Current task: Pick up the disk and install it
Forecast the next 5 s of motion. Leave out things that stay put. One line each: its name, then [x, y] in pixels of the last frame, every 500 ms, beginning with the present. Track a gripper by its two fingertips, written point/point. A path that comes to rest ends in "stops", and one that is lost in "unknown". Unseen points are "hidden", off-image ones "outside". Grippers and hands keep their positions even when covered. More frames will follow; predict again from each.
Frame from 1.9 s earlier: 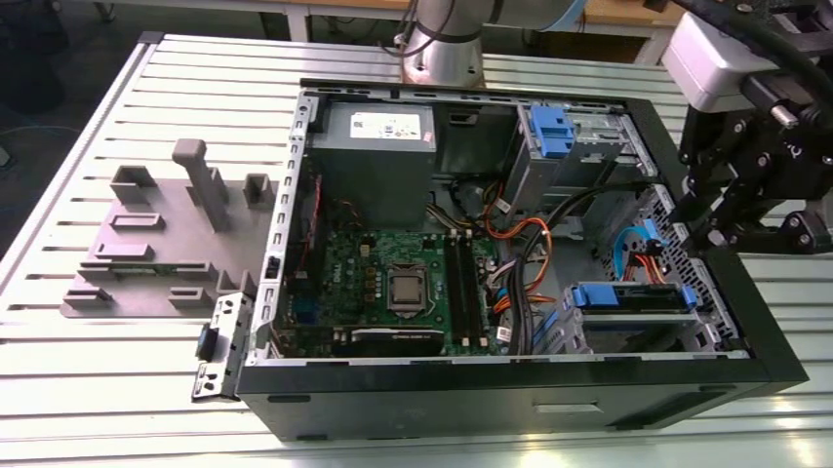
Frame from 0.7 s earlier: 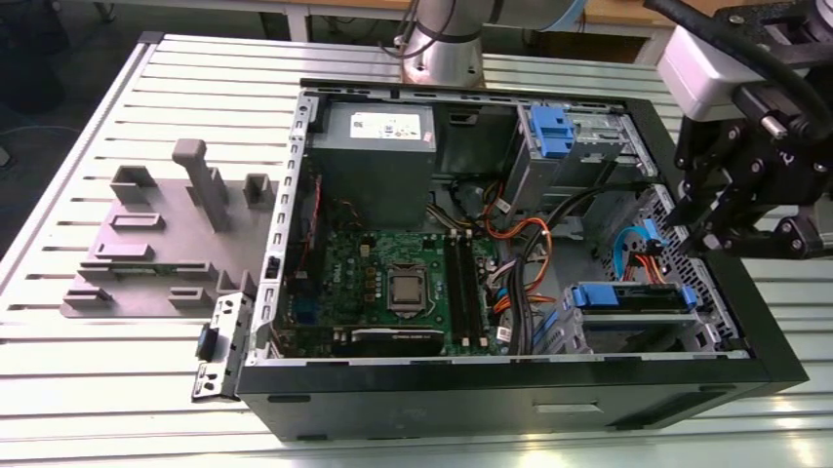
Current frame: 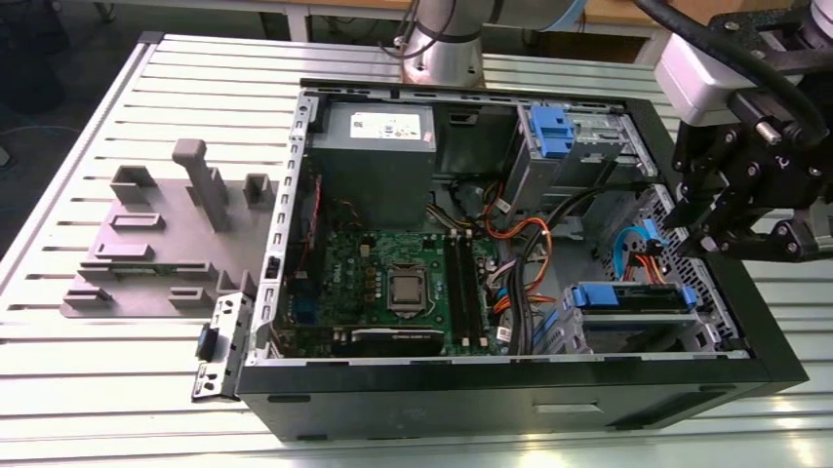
gripper: [678, 225]/[691, 250] [678, 224]/[691, 249] [679, 223]/[693, 248] [681, 221]/[695, 246] [682, 221]/[695, 246] [682, 220]/[695, 245] [689, 213]/[703, 238] stops

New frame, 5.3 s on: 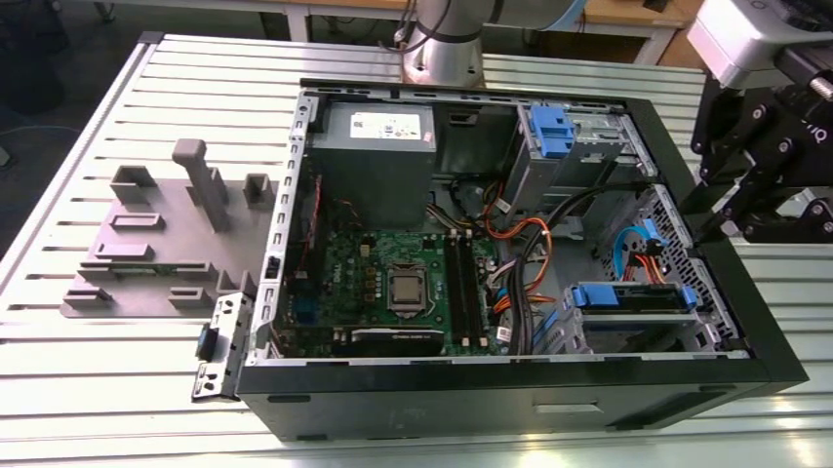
gripper: [693, 211]/[708, 236] [687, 214]/[701, 240] [683, 219]/[697, 244] [678, 220]/[691, 245] [674, 218]/[687, 242] [670, 217]/[683, 241] [669, 218]/[682, 241] [668, 218]/[681, 242] [666, 218]/[679, 241] stops

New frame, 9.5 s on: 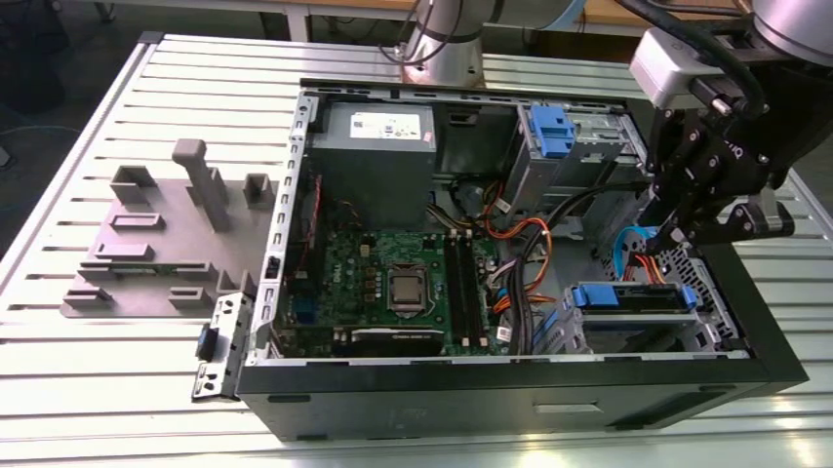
gripper: [651, 224]/[662, 246] [650, 227]/[662, 248] [649, 229]/[661, 251] [648, 230]/[660, 252] [649, 235]/[661, 256] [650, 238]/[662, 259] [649, 239]/[661, 260] [647, 240]/[660, 261] stops

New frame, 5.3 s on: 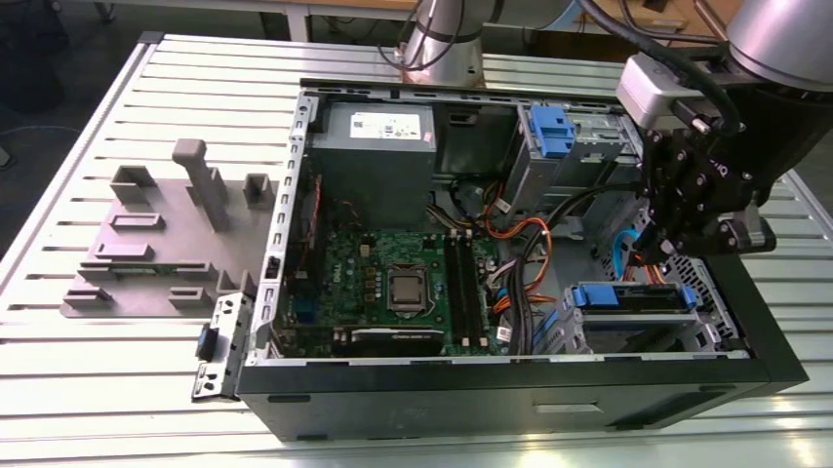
gripper: [646, 246]/[656, 262] [649, 251]/[653, 257] [648, 253]/[652, 258] [646, 254]/[650, 260] [647, 258]/[650, 264] stops

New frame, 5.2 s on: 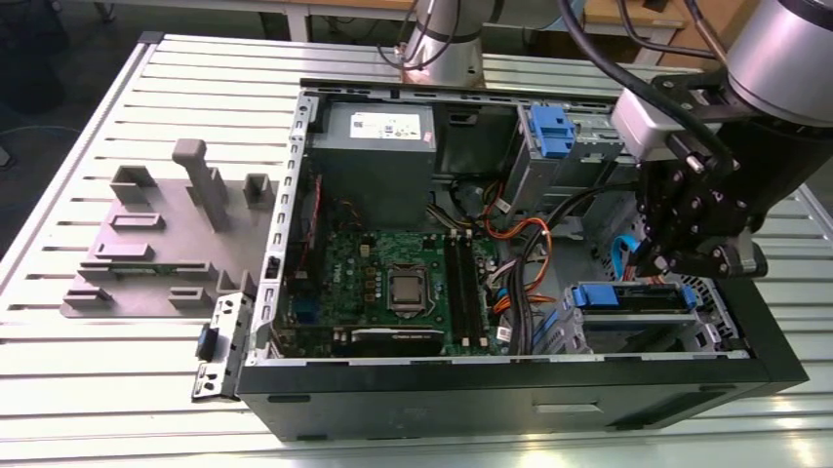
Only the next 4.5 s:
gripper: [644, 265]/[647, 271] [644, 267]/[647, 273] [643, 269]/[646, 275] [642, 272]/[645, 278] [641, 275]/[644, 281] stops

